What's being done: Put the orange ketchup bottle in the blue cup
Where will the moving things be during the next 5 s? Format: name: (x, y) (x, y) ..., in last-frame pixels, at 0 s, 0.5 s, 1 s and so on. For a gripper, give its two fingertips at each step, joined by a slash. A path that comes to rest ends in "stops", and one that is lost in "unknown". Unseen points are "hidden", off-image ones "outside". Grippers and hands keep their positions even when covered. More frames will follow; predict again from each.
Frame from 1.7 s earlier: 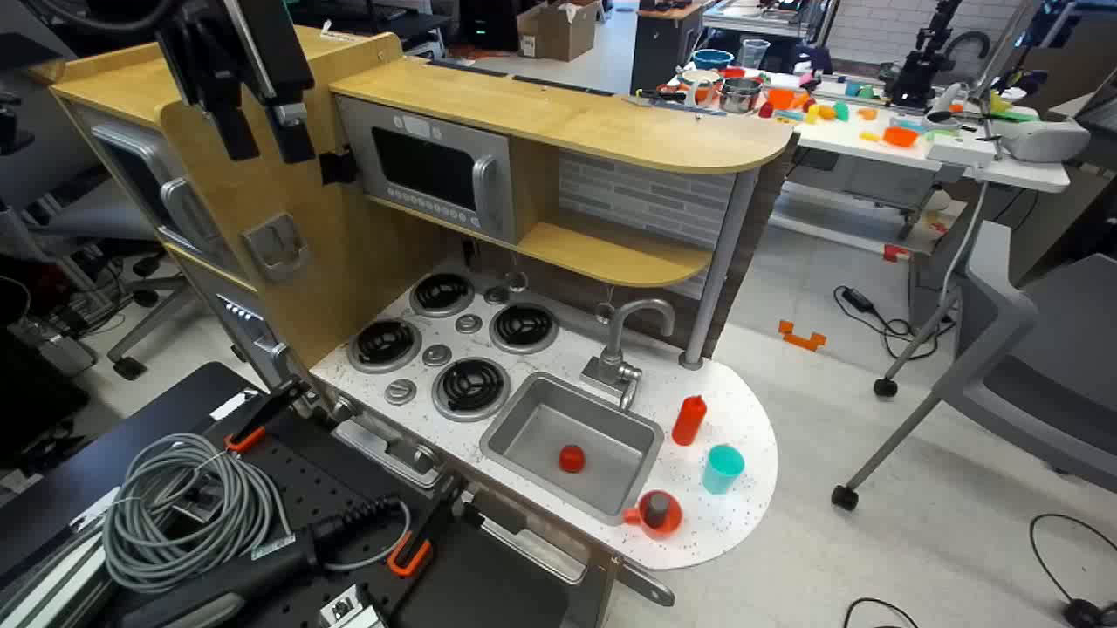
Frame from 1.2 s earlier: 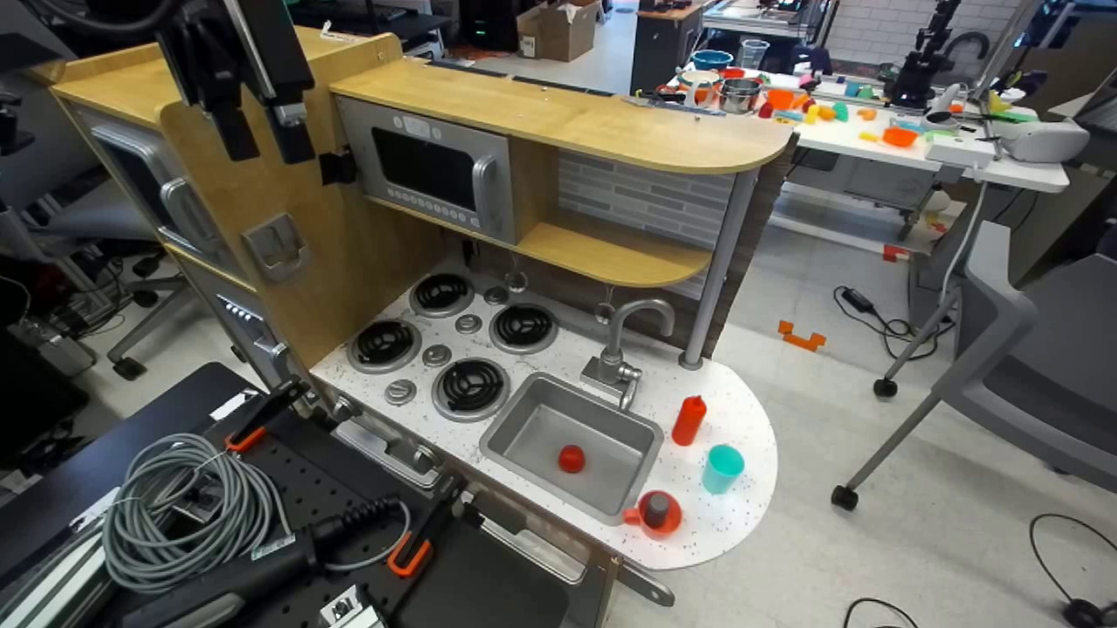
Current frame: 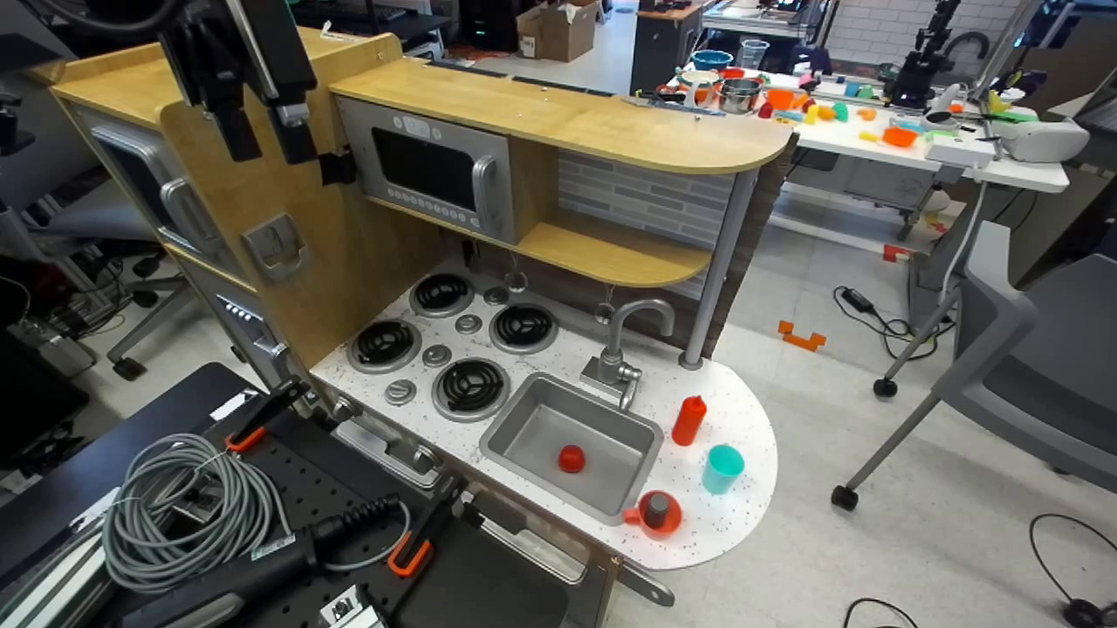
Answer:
gripper: (305, 158)/(254, 158) (437, 155)/(354, 153) (724, 213)/(583, 194) (790, 285)/(675, 264) (805, 333)/(709, 313) (789, 378)/(707, 357) (768, 400)/(693, 383) (758, 429)/(688, 415) (748, 422)/(682, 412) (745, 410)/(681, 401) (732, 408)/(671, 402)

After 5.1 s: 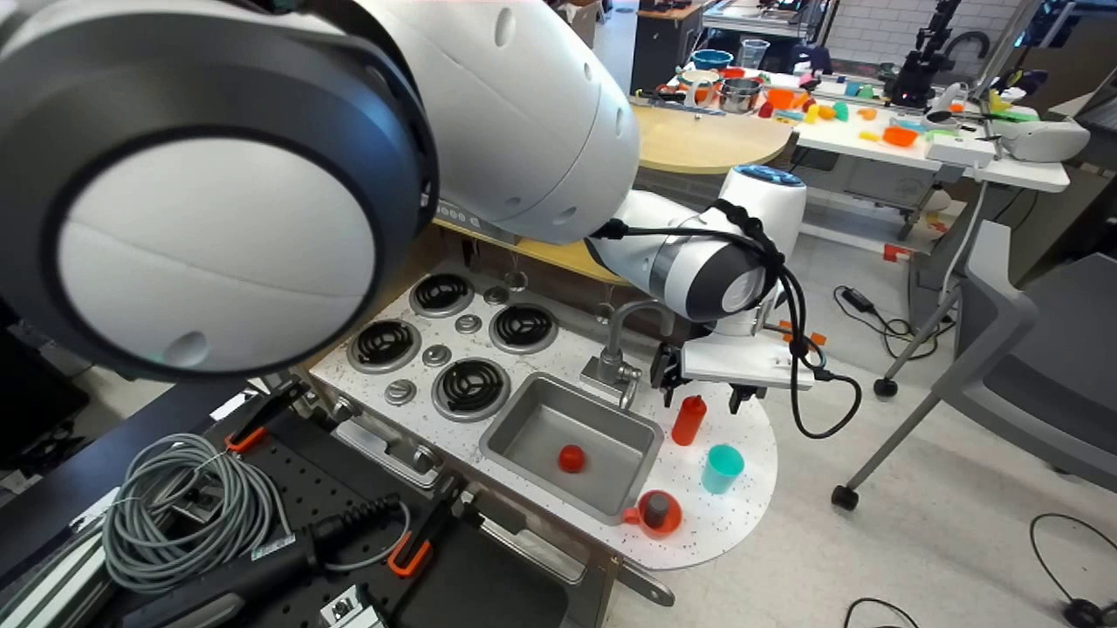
orange ketchup bottle: (689, 420) (690, 420) (693, 420) (723, 412) (784, 394) (795, 391) (768, 418) (754, 438) (748, 443) (742, 442) (736, 454)
gripper: (730, 408)/(669, 403) (729, 412)/(669, 407) (713, 419)/(675, 416) (721, 415)/(696, 414) (802, 393)/(771, 391) (821, 391)/(787, 387) (786, 421)/(755, 413) (772, 444)/(741, 434) (763, 450)/(733, 440) (759, 446)/(730, 436) (763, 447)/(720, 432)

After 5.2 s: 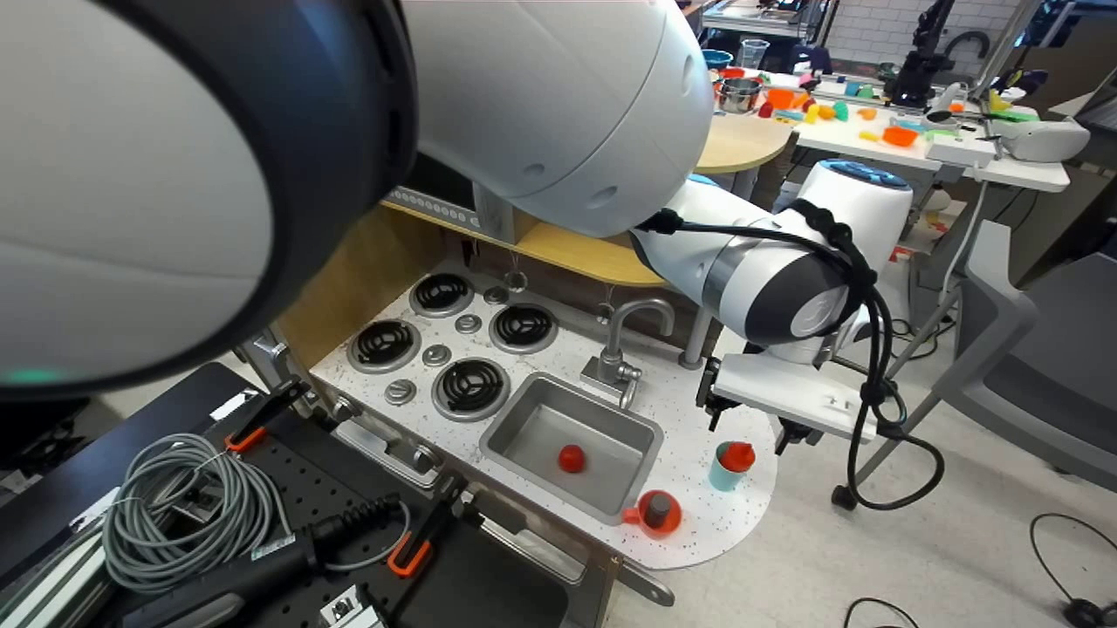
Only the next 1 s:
gripper: (774, 448)/(716, 428) (806, 445)/(730, 420) (840, 433)/(748, 403)

